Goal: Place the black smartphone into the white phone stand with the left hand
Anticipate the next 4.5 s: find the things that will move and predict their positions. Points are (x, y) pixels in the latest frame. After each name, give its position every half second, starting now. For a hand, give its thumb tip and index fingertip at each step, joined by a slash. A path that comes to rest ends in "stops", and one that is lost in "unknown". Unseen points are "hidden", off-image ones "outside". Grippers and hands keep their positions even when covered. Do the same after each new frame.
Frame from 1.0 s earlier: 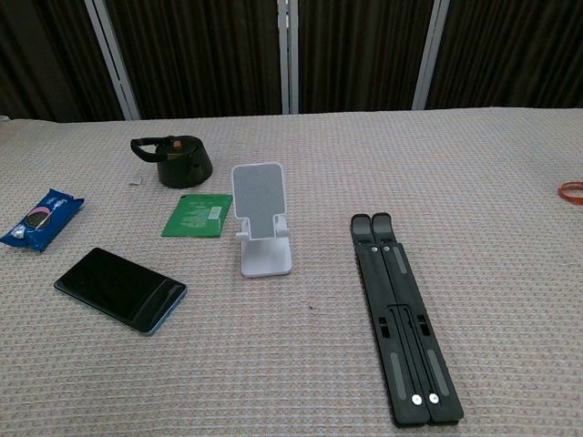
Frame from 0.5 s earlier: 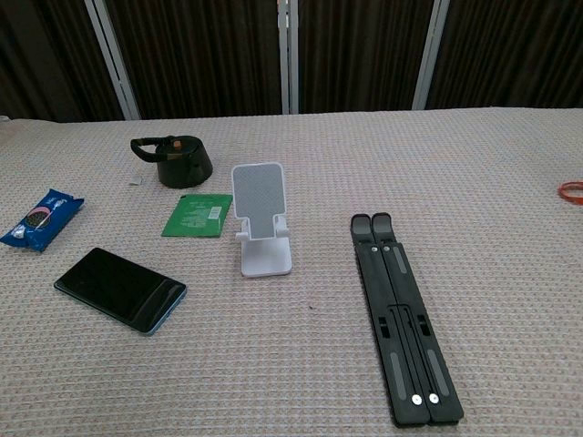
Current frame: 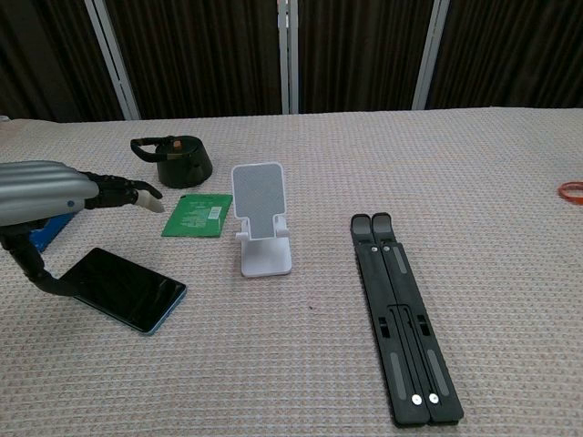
black smartphone: (120, 290) (120, 290) (120, 290) (118, 286) (119, 243) (165, 137) (221, 150) (240, 149) (240, 158) (242, 168)
left robot hand: (78, 291)/(161, 196) (92, 310)/(175, 231) (87, 312)/(167, 239) (94, 316)/(164, 247) (100, 274)/(157, 203) (148, 169)/(209, 112) (198, 169)/(270, 156) (217, 165)/(291, 169) (216, 172)/(291, 179) (218, 181)/(293, 191)

